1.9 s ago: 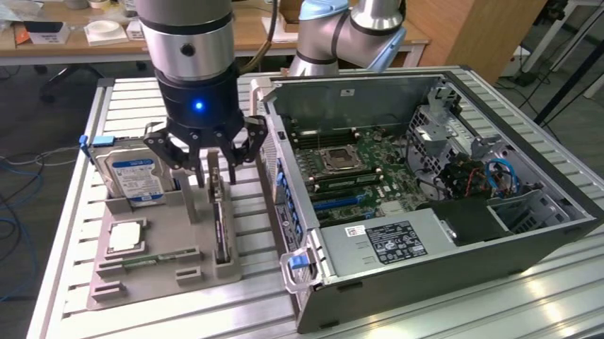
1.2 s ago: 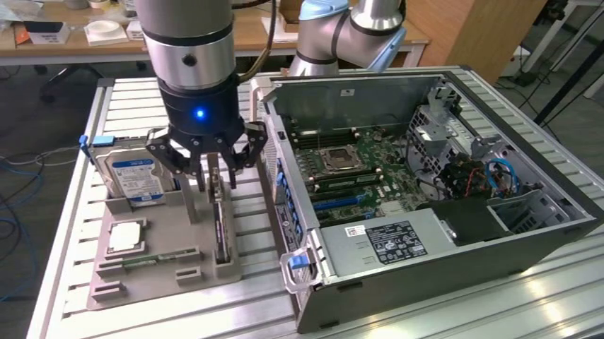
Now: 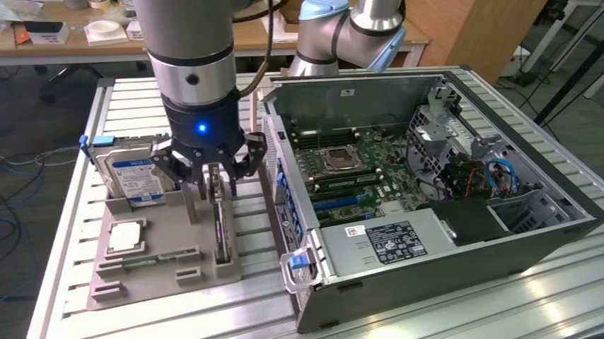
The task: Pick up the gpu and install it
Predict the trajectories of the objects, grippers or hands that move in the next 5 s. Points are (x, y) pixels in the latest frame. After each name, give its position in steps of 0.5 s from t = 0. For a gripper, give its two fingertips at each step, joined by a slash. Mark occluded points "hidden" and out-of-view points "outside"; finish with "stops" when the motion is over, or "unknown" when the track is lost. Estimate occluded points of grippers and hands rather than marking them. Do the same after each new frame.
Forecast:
gripper: (232, 193)/(205, 196) (232, 197)/(206, 200) (233, 200)/(206, 203) (232, 204)/(206, 207) (231, 207)/(206, 210) (231, 210)/(205, 213) (230, 213)/(205, 216) (230, 217)/(205, 219) stops

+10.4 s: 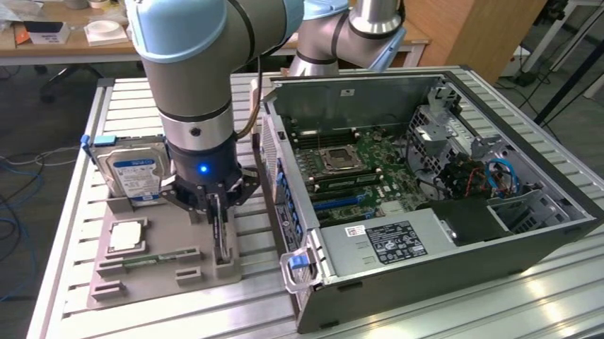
graphics card: (219, 220) (218, 218) (218, 216) (217, 214) (217, 212) (217, 211) (216, 209) (215, 205) (214, 201) (213, 197) (213, 193)
gripper: (223, 219)/(212, 220) (223, 217)/(212, 218) (222, 214)/(211, 216) (222, 213)/(211, 214) (222, 210)/(210, 212) (222, 208)/(210, 210) (221, 207)/(210, 208) (221, 204)/(209, 205) (220, 199)/(208, 200) (220, 195)/(208, 196) (219, 190)/(207, 191)

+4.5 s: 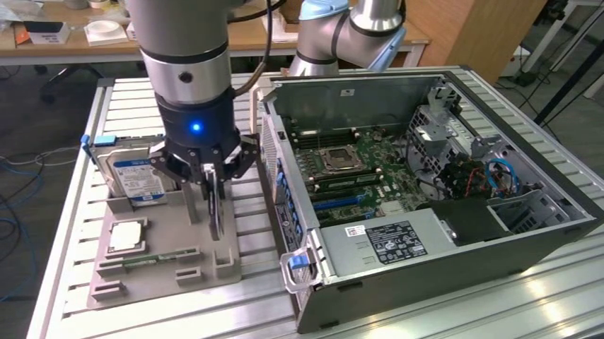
graphics card: (213, 197) (213, 193) (212, 188) (211, 184) (210, 179) (210, 174) (209, 169) (208, 164) (207, 159) (206, 151) (206, 146)
gripper: (220, 195)/(208, 196) (219, 190)/(207, 191) (219, 185)/(206, 186) (218, 179)/(205, 180) (217, 174)/(204, 175) (217, 169)/(203, 170) (216, 164)/(202, 165) (215, 159)/(202, 160) (215, 155)/(201, 156) (214, 146)/(200, 147) (213, 135)/(198, 136)

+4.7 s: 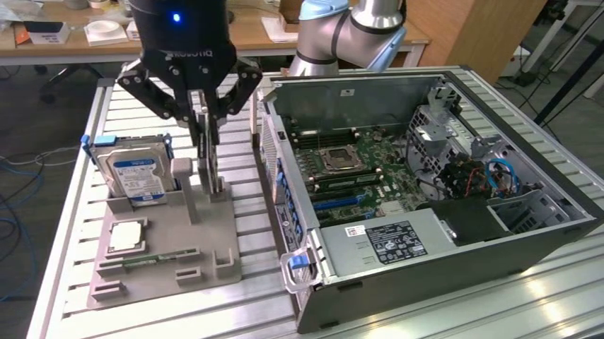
graphics card: (206, 148) (205, 145) (205, 143) (205, 141) (208, 141) (212, 140) (218, 139) (224, 138) (230, 137) (236, 136) (242, 134)
gripper: (213, 141)/(199, 142) (212, 132)/(197, 133) (212, 132)/(197, 133) (212, 132)/(197, 133) (214, 132)/(199, 133) (218, 131)/(203, 132) (224, 130)/(210, 131) (230, 129)/(216, 130) (236, 128)/(222, 129) (241, 127)/(227, 128) (249, 125)/(234, 126)

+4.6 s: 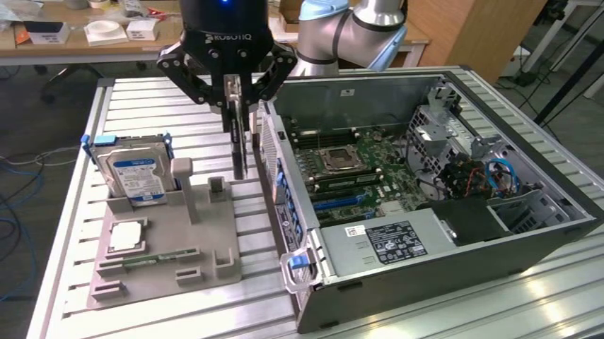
graphics card: (237, 136) (244, 134) (251, 133) (257, 131) (264, 130) (269, 128) (274, 127) (279, 126) (285, 125) (290, 123) (295, 122)
gripper: (242, 127)/(228, 128) (250, 125)/(236, 126) (257, 124)/(243, 125) (262, 123)/(248, 123) (268, 121)/(254, 122) (272, 120)/(259, 121) (277, 119)/(264, 119) (283, 117)/(269, 118) (287, 116)/(274, 116) (293, 114)/(280, 115) (297, 113)/(285, 114)

